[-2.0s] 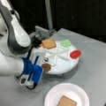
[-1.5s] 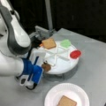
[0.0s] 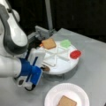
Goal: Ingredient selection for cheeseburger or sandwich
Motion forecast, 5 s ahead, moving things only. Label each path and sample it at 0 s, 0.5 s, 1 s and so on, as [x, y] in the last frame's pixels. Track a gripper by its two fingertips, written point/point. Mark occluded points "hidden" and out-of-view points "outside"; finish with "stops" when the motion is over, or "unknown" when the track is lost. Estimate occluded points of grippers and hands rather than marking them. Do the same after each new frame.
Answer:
brown burger patty: [45, 68] [42, 68] [45, 74] [50, 82] [59, 95] [63, 98] [63, 102] [62, 104] [65, 104] [67, 104] [67, 104]
gripper: [45, 69]/[45, 68] [41, 69]/[41, 68] [38, 72]/[38, 72] [49, 83]/[49, 83] [59, 97]/[59, 97] [62, 99]/[63, 98] [63, 103]/[64, 102] outside/[62, 104] outside outside outside

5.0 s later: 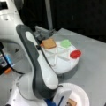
brown burger patty: [67, 104] [70, 102] stops
gripper: outside outside outside/[70, 101] outside/[69, 99] outside/[65, 96] [55, 97]/[66, 85] [53, 77]/[65, 66] [55, 62]/[66, 52] [57, 60]/[66, 51] [55, 58]/[63, 49] [49, 56]/[57, 48]

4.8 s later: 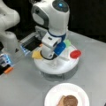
yellow cheese slice: [38, 55] [38, 55] [38, 55] [38, 55] [38, 55] [38, 55] [38, 55] [39, 57] [40, 62] [41, 65] [43, 67]
green lettuce leaf: [66, 44] [66, 44] [66, 44] [66, 44] [66, 44] [66, 44] [66, 44] [62, 44] [56, 43] [51, 44] [49, 44]
red tomato slice: [76, 54] [76, 54] [76, 54] [76, 54] [76, 54] [76, 54] [76, 54] [74, 52] [72, 48] [70, 45] [68, 44]
gripper: [51, 56]/[59, 48] [50, 57]/[58, 49] [52, 58]/[60, 50] [53, 58]/[60, 50] [53, 58]/[60, 50] [52, 59]/[59, 52] [52, 60]/[60, 52] [54, 60]/[59, 52] [56, 61]/[56, 52] [60, 61]/[55, 53] [63, 60]/[55, 53]

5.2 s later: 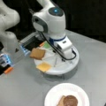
yellow cheese slice: [44, 67] [43, 67] [40, 63] stops
bread slice: [37, 54] [38, 53] [40, 49] stops
green lettuce leaf: [48, 44] [49, 44] [55, 43] stops
red tomato slice: [67, 44] [68, 44] [72, 47] stops
gripper: [63, 60]/[55, 53] [62, 61]/[55, 53] [60, 60]/[56, 52] [60, 59]/[57, 51] [58, 54]/[56, 46] [49, 51]/[53, 42] [32, 56]/[42, 47] [22, 60]/[35, 51] [19, 63]/[32, 55] [22, 66]/[32, 55] [25, 69]/[34, 57]

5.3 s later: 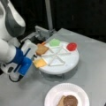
gripper: [28, 70]/[36, 58] [30, 70]/[37, 58] [31, 70]/[38, 58] [31, 70]/[38, 58] [33, 71]/[39, 59] [33, 70]/[39, 58] [34, 69]/[39, 57] [35, 69]/[39, 57] [36, 69]/[40, 57] [36, 70]/[41, 58] [37, 69]/[40, 60]

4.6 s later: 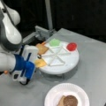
yellow cheese slice: [40, 63] [40, 63] [40, 62] [40, 64] [38, 65] [37, 66] [42, 68] [54, 79] [63, 92] [69, 97] [67, 97]
gripper: [36, 70]/[41, 58] [37, 67]/[40, 61] [39, 64]/[39, 63] [39, 65]/[39, 64] [37, 66]/[37, 65] [35, 67]/[35, 66] [40, 68]/[40, 68] [53, 80]/[53, 79] [62, 94]/[62, 94] [67, 99]/[67, 98] [67, 98]/[67, 97]

